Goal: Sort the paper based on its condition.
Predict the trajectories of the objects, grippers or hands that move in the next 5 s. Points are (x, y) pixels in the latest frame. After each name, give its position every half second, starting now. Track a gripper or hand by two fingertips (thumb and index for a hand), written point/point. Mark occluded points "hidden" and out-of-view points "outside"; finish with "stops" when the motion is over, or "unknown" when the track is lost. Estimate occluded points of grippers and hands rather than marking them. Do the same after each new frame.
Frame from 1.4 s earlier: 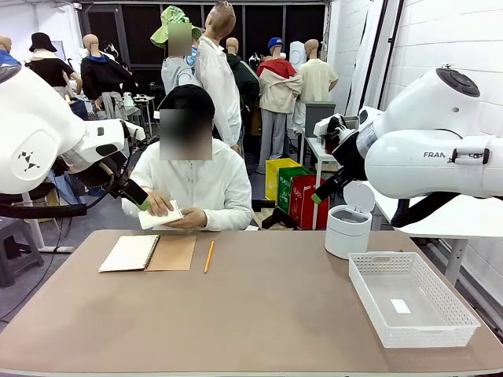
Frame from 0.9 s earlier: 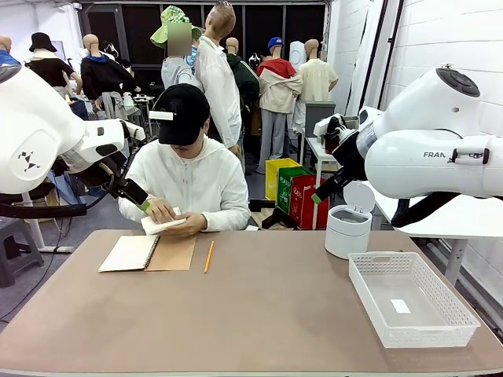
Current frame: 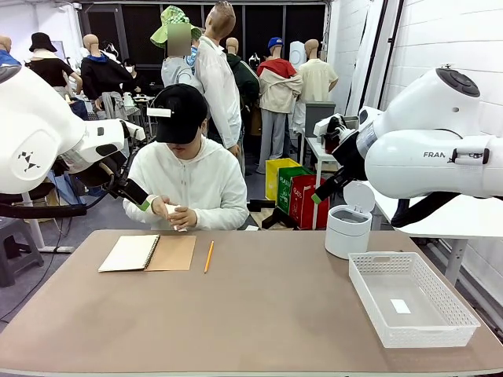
white sheet of paper: (175, 216) (174, 213) (173, 209) (173, 206) (174, 205) hidden (165, 201) hidden hidden (229, 298) (231, 298)
hand on the left: (170, 203)/(169, 217) (171, 202)/(170, 214) (173, 201)/(172, 212) (171, 196)/(171, 208) (168, 197)/(175, 212) (167, 195)/(178, 209) (161, 189)/(170, 202) (155, 198)/(161, 214) (159, 214)/(157, 224) (165, 218)/(161, 225) (163, 214)/(160, 222)
hand on the right: (175, 209)/(168, 217) (175, 204)/(167, 211) (175, 199)/(165, 205) (176, 196)/(162, 204) (177, 196)/(165, 206) (173, 197)/(164, 206) (175, 203)/(168, 211) (193, 216)/(193, 223) (219, 275)/(217, 286) (208, 287)/(233, 294) (221, 257)/(239, 265)

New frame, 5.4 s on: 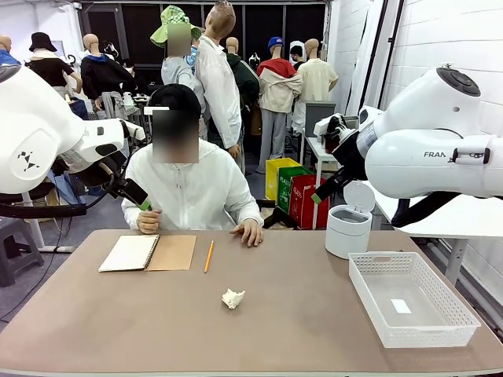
orange pencil: (209, 257) (209, 256) (209, 255) (165, 225) (135, 209) (123, 222) (119, 237) (121, 245) (122, 245) (122, 244) (116, 243)
hand on the left: (161, 211)/(159, 219) (162, 212)/(161, 220) (163, 213)/(163, 221) (154, 213)/(152, 220) (141, 215)/(142, 223) (136, 232)/(135, 240) (136, 247)/(134, 255) (138, 254)/(136, 260) (138, 254)/(136, 261) (138, 254)/(136, 261) (134, 253)/(131, 260)
hand on the right: (230, 232)/(243, 241) (219, 238)/(228, 245) (207, 244)/(214, 248) (182, 228)/(186, 233) (164, 226)/(162, 236) (156, 233)/(148, 251) (154, 237)/(141, 259) stops
robot's right gripper: (338, 184)/(316, 199) (335, 185)/(312, 201) (296, 207)/(274, 224) (274, 235)/(253, 254) (274, 235)/(253, 254) (272, 241)/(252, 261) (255, 261)/(236, 283) (248, 276)/(230, 299) (246, 278)/(229, 301) (246, 278)/(229, 301) (245, 283)/(228, 305)

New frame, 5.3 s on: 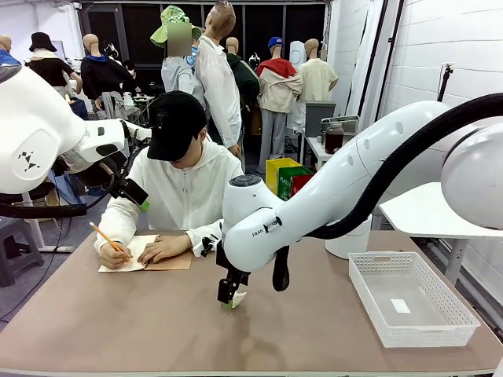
white sheet of paper: (233, 298) (233, 298) (234, 298) (242, 287) (249, 276) (277, 246) (318, 218) (318, 216) (330, 207) (340, 203) (344, 206)
robot's right gripper: (243, 287)/(227, 309) (242, 291)/(226, 312) (239, 295)/(226, 311) (237, 299)/(230, 309) (238, 293)/(236, 295) (283, 247)/(282, 249) (319, 222)/(318, 223) (319, 222)/(318, 223) (332, 210)/(331, 212) (342, 204)/(341, 206) (349, 203)/(347, 205)

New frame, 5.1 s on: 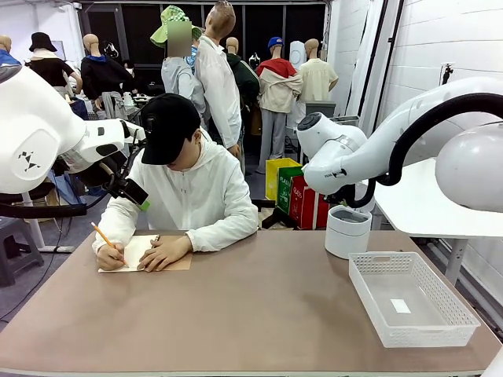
robot's right gripper: (349, 204)/(348, 206) (352, 207)/(351, 208) (355, 204)/(347, 212) (357, 195)/(340, 211) (357, 193)/(337, 210) (357, 193)/(337, 210) (357, 193)/(337, 210) (345, 188)/(324, 203) (318, 183)/(298, 195) (314, 190)/(297, 201) (316, 191)/(301, 202)

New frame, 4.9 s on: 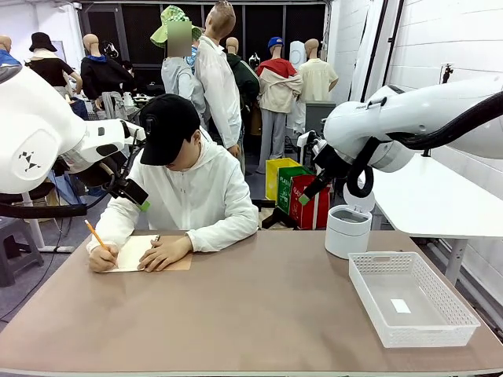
robot's right gripper: (316, 191)/(302, 202) (314, 190)/(300, 201) (305, 178)/(291, 189) (308, 180)/(297, 194) stops

